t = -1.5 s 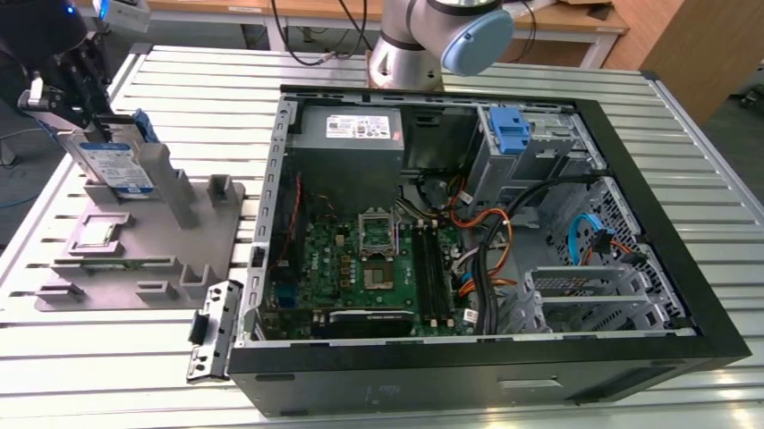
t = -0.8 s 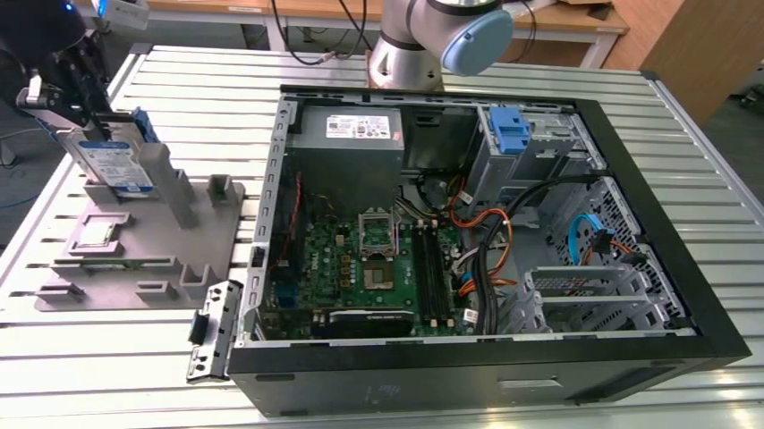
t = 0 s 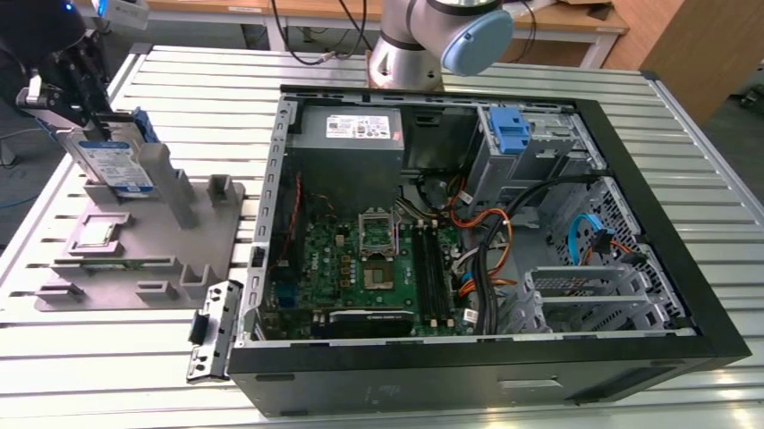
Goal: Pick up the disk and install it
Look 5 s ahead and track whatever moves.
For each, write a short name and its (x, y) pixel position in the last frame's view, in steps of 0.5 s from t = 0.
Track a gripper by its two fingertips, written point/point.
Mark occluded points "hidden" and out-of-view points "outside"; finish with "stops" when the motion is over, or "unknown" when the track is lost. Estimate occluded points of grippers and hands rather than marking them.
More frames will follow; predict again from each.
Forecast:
hard disk in blue caddy: (119, 157) (115, 150) (110, 143) (106, 135) (97, 122) (88, 105) (79, 89) (70, 74) (62, 59) (53, 42) (46, 28)
black robot gripper: (95, 138)/(101, 129) (90, 130)/(96, 120) (85, 121)/(91, 112) (80, 113)/(86, 103) (70, 97)/(76, 88) (57, 78)/(63, 69) (44, 60)/(50, 50) (33, 43)/(39, 34) (22, 27)/(28, 18) (14, 12)/(20, 4) outside

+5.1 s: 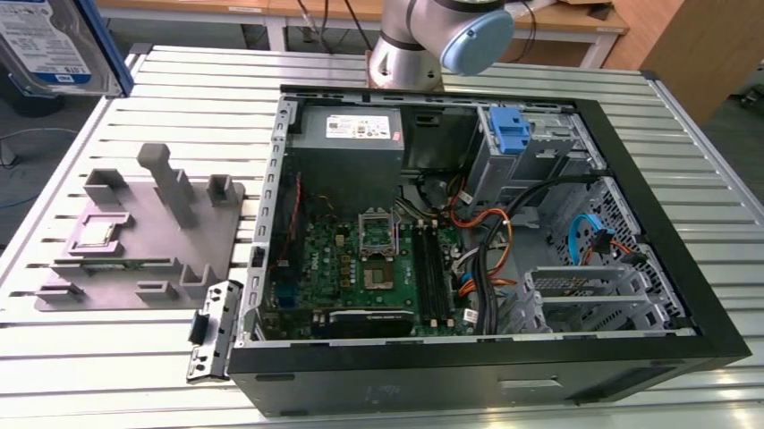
hard disk in blue caddy: (44, 25) (43, 24) (44, 23) (46, 23) (50, 23) (52, 23) (54, 23) (58, 23) (63, 24) (69, 24) (73, 24)

